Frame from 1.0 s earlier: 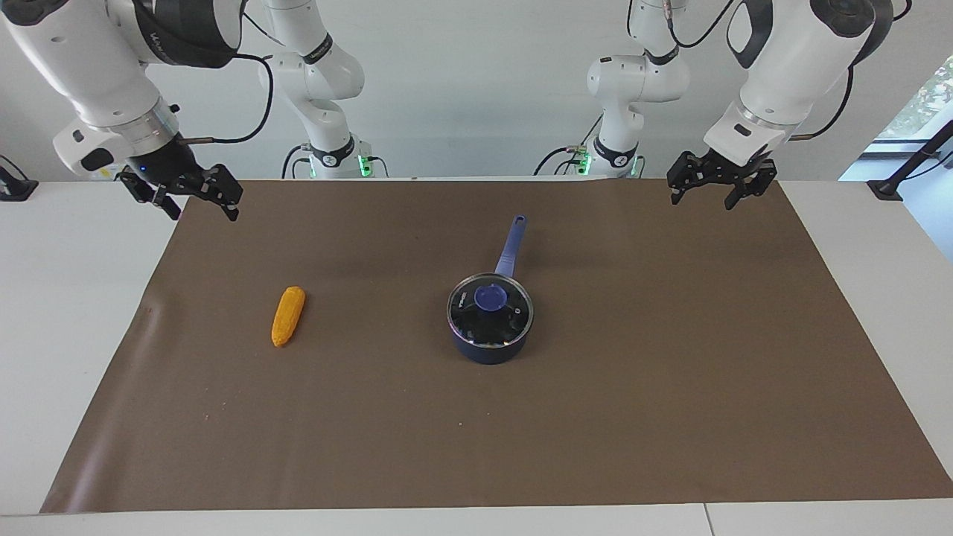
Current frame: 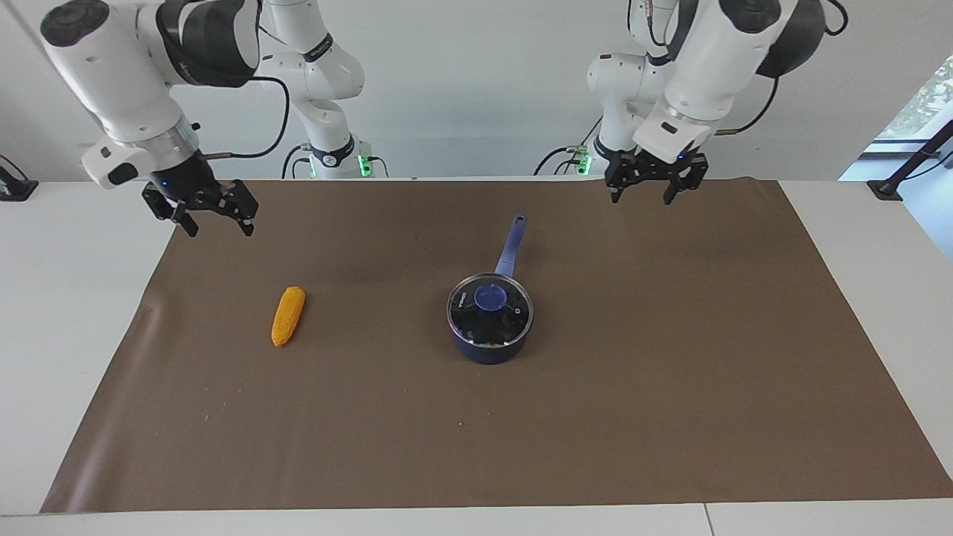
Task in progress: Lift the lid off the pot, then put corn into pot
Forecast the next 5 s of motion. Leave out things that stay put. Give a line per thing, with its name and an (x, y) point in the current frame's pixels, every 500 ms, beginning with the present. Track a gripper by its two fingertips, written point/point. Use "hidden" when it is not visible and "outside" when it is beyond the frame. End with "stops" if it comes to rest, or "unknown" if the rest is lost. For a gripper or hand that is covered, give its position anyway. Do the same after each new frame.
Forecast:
yellow corn cob: (287, 316) (287, 316) (287, 316) (287, 316) (290, 314) (295, 310) (309, 307) (325, 307) (328, 309) stops
robot's left gripper: (625, 198)/(673, 199) (504, 251)/(549, 244) (476, 289)/(517, 277) (467, 295)/(507, 281) (466, 299)/(504, 282) (467, 302)/(504, 283) (464, 304)/(501, 285) (468, 305)/(500, 288) stops
robot's right gripper: (193, 229)/(245, 229) (239, 287)/(283, 287) (266, 309)/(307, 308) (272, 311)/(307, 311) (283, 311)/(302, 311) (287, 303)/(305, 303) (312, 292)/(331, 292) (322, 296)/(341, 296) stops

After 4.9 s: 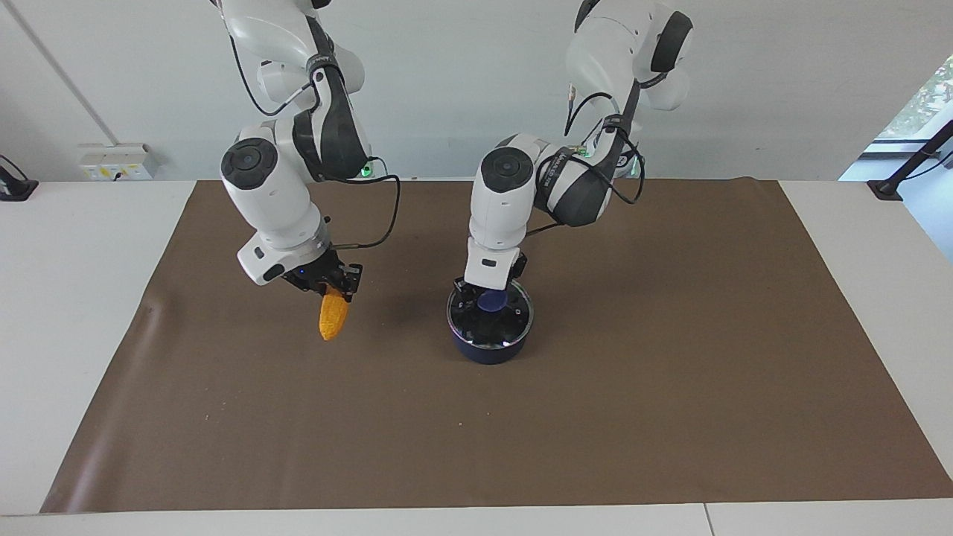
yellow corn cob: (334, 311) (342, 311) (437, 308) (481, 311) (486, 318) stops
glass lid with blue knob: (490, 311) (495, 293) (636, 297) (691, 303) stops
robot's left gripper: (472, 304)/(498, 291) (505, 272)/(533, 258) (650, 273)/(682, 269) (681, 289)/(708, 287) (679, 293)/(704, 289) (679, 295)/(702, 288) (679, 297)/(701, 289) (676, 298)/(708, 286) (694, 287)/(730, 275) (695, 226)/(743, 221) (691, 207)/(738, 205)
robot's right gripper: (329, 298)/(348, 298) (360, 296)/(379, 298) (452, 292)/(470, 294) (475, 302)/(492, 303) (475, 307)/(500, 309) (407, 299)/(453, 303) (279, 235)/(332, 236) (197, 192)/(255, 191) (182, 187)/(238, 188) stops

